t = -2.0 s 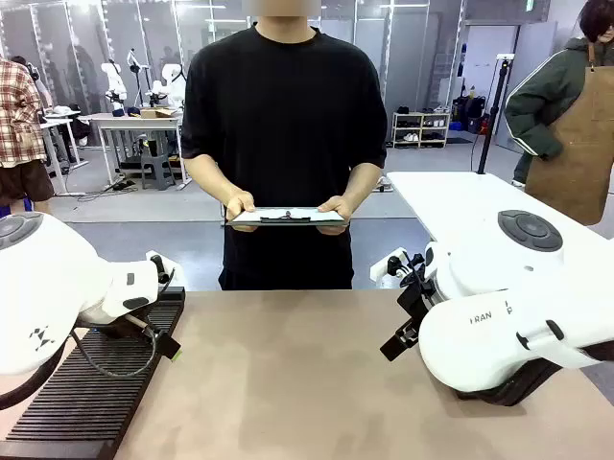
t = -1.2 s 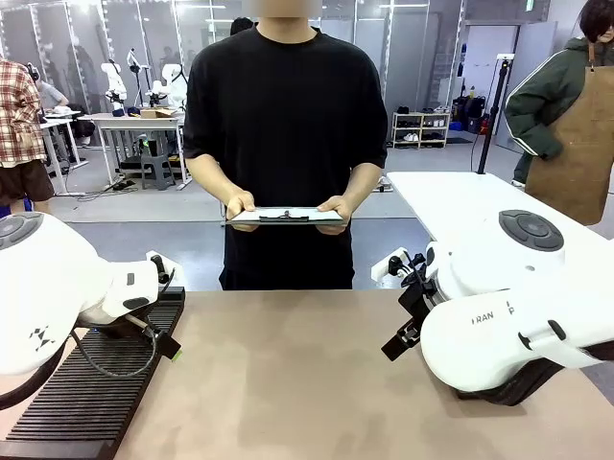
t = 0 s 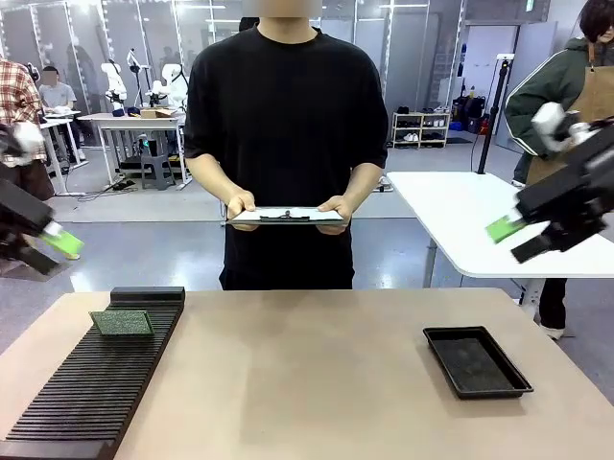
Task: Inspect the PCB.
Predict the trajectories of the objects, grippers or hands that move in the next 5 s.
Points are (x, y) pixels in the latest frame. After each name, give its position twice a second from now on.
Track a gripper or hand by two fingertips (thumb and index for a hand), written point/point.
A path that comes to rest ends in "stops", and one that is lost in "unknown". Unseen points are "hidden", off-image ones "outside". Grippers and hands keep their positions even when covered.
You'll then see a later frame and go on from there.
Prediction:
robot's left gripper: (65, 248)/(46, 267) outside outside outside (19, 247)/outside (41, 284)/(48, 247) (41, 293)/(52, 257) (44, 312)/(65, 277) (59, 331)/(86, 299) (76, 329)/(96, 299) (86, 334)/(103, 306)
robot's right gripper: (523, 257)/(501, 233) (611, 281)/(598, 240) outside/(606, 246) stops

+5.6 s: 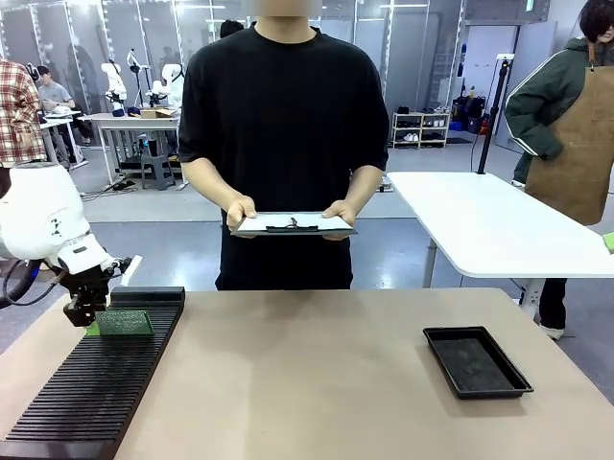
green circuit board: (122, 323) (124, 320) (123, 310) (123, 301) (141, 281) (171, 254) (184, 260) stops
clipboard with white paper: (294, 224) (293, 224) (293, 223) (293, 222) (292, 222) (290, 223) (290, 224) (289, 222) (298, 222) (317, 225) (316, 227)
pink pen: (294, 221) (293, 221) (293, 220) (294, 219) (293, 220) (292, 222) (291, 223) (291, 220) (300, 219) (318, 223) (318, 227)
hand on the left: (251, 217)/(253, 231) (251, 216)/(253, 231) (251, 216)/(253, 230) (252, 215)/(254, 229) (252, 215)/(253, 229) (250, 215)/(251, 228) (249, 216)/(251, 230) (249, 215)/(250, 229) (231, 214)/(244, 226) (199, 218)/(228, 226) (182, 228)/(208, 235)
hand on the right: (323, 215)/(322, 232) (323, 215)/(322, 232) (323, 214)/(322, 231) (324, 213)/(323, 230) (325, 213)/(324, 229) (326, 213)/(324, 228) (322, 211)/(322, 227) (321, 210)/(322, 227) (327, 210)/(329, 227) (341, 211)/(344, 229) (342, 211)/(346, 227)
robot's left gripper: (95, 333)/(105, 316) (102, 324)/(104, 322) (101, 309)/(102, 308) (97, 307)/(97, 306) (122, 308)/(122, 308) (166, 269)/(166, 270) (182, 278)/(183, 279) stops

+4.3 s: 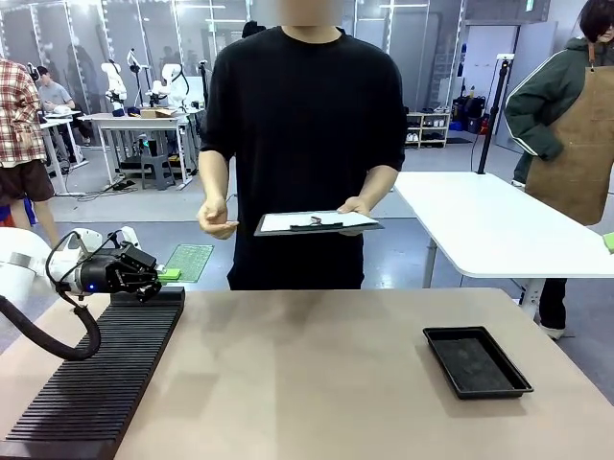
green circuit board: (185, 264) (185, 264) (185, 264) (185, 264) (185, 264) (187, 261) (207, 233) (241, 186) (289, 170) (319, 172) (319, 174)
clipboard with white paper: (316, 223) (319, 227) (311, 226) (309, 227) (308, 231) (308, 236) (315, 234) (313, 235) (312, 231) (317, 229) (317, 228)
pink pen: (316, 220) (321, 228) (313, 225) (310, 226) (310, 230) (309, 237) (316, 236) (313, 236) (313, 231) (318, 229) (318, 228)
hand on the left: (208, 217)/(237, 224) (185, 220)/(215, 228) (176, 240)/(197, 245) (178, 249)/(192, 253) (182, 249)/(193, 253) (183, 244)/(196, 248) (204, 220)/(205, 227) (232, 172)/(233, 184) (273, 157)/(273, 170) (300, 163)/(298, 174) (300, 163)/(299, 175)
robot's left gripper: (182, 277)/(182, 277) (182, 277)/(182, 277) (182, 277)/(182, 277) (182, 277)/(182, 277) (182, 276)/(182, 277) (177, 268)/(183, 285) (165, 263)/(174, 290) (158, 259)/(169, 290) stops

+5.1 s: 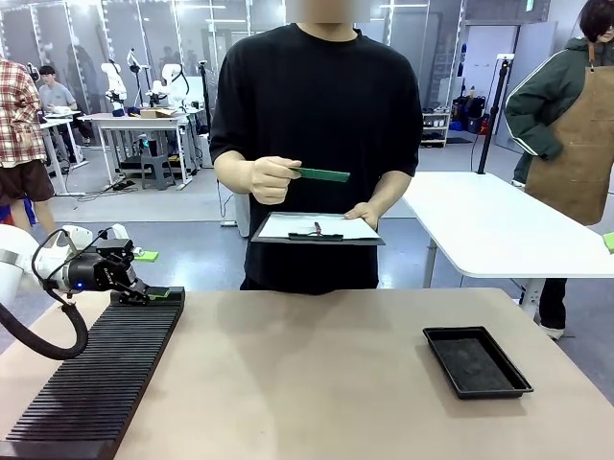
green circuit board: (319, 174) (320, 174) (322, 167) (324, 173) (333, 165) (342, 176) (351, 186) (354, 200) (350, 218) (353, 224) (359, 223)
clipboard with white paper: (318, 228) (317, 229) (314, 228) (318, 227) (327, 225) (326, 226) (325, 227) (323, 228) (321, 231) (326, 232) (334, 231)
pink pen: (318, 228) (317, 229) (315, 228) (318, 228) (328, 224) (327, 225) (325, 225) (323, 227) (321, 230) (326, 231) (334, 230)
hand on the left: (300, 163)/(299, 175) (298, 160)/(305, 173) (296, 158)/(308, 172) (301, 166)/(309, 179) (304, 177)/(324, 181) (316, 183)/(334, 184) (327, 189)/(343, 186) (332, 198)/(347, 194) (329, 213)/(342, 208) (332, 218)/(346, 214) (340, 216)/(353, 216)
hand on the right: (345, 216)/(352, 229) (343, 216)/(350, 229) (343, 215)/(350, 228) (346, 213)/(352, 227) (355, 212)/(361, 225) (352, 213)/(357, 229) (350, 215)/(353, 233) (348, 216)/(349, 235) (346, 216)/(348, 232) (351, 216)/(353, 233) (362, 216)/(363, 232)
robot's left gripper: (159, 260)/(170, 291) (159, 259)/(169, 290) (93, 207)/(101, 247) (8, 209)/(15, 252) outside stops
robot's right gripper: outside/(607, 246) outside/(607, 246) outside/(606, 246) outside/(606, 246) outside/(606, 246) outside/(607, 246) outside/(607, 246) outside/(607, 246) outside/(607, 246) outside/(606, 244) (559, 263)/(542, 199)

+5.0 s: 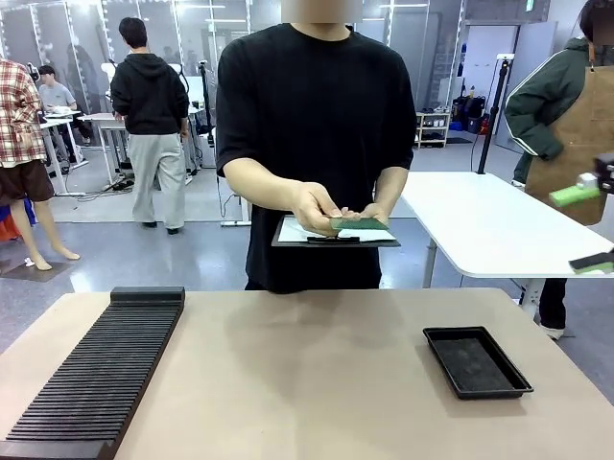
green circuit board: (359, 223) (362, 219) (366, 217) (370, 217) (371, 217) (371, 218) stops
pink pen: (334, 230) (337, 231) (340, 232) (340, 235) (341, 236) (342, 237) (345, 238) (345, 239) (344, 238) (340, 241) (333, 245)
hand on the left: (340, 216)/(353, 216) (343, 212)/(358, 213) (347, 210)/(362, 211) (351, 211)/(365, 212) (351, 210)/(365, 212) (349, 211)/(363, 214) (349, 215)/(364, 215) (350, 218)/(365, 217) (351, 216)/(365, 221) (354, 205)/(365, 241) (341, 204)/(355, 252)
robot's right gripper: (559, 263)/(542, 199) (468, 255)/(453, 190) (398, 256)/(390, 196) (372, 250)/(367, 194) (355, 234)/(354, 209) (352, 223)/(352, 215) (353, 223)/(353, 221) stops

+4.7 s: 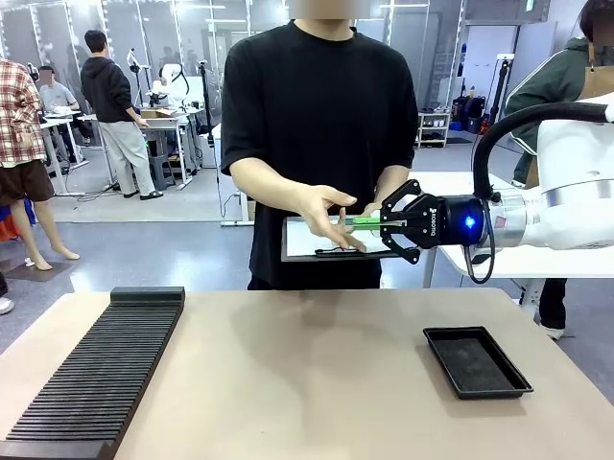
green circuit board: (371, 222) (371, 222) (371, 222) (371, 222) (392, 237) (419, 255) (451, 283) (477, 317) (473, 338) (468, 348) (466, 352)
clipboard with white paper: (339, 239) (327, 244) (327, 245) (323, 241) (314, 231) (305, 220) (305, 216) (300, 223) (284, 228) (302, 229) (343, 222)
pink pen: (339, 241) (329, 247) (326, 247) (319, 238) (316, 218) (313, 195) (307, 182) (285, 186) (262, 192) (279, 193) (297, 183)
hand on the left: (356, 200)/(365, 249) (330, 206)/(349, 254) (322, 232)/(329, 231) (318, 238)/(328, 236) (318, 218)/(324, 222) (319, 193)/(318, 201) (315, 178)/(310, 189) (293, 181)/(287, 192) (269, 188)/(263, 199) (285, 190)/(281, 201) (304, 177)/(298, 188)
hand on the right: (362, 216)/(366, 232) (347, 217)/(352, 234) (346, 218)/(351, 235) (352, 218)/(356, 235) (349, 214)/(350, 230) (343, 210)/(342, 225) (339, 208)/(339, 223) (331, 210)/(332, 227) (315, 211)/(319, 228) (327, 210)/(333, 226) (361, 208)/(367, 224)
robot's right gripper: (353, 225)/(353, 223) (353, 225)/(353, 223) (353, 225)/(353, 223) (353, 225)/(353, 223) (353, 227)/(353, 225) (389, 267)/(389, 266) (450, 303)/(450, 302) (467, 340)/(467, 339) (466, 357)/(465, 356) (461, 367)/(460, 367) (473, 372)/(452, 358)

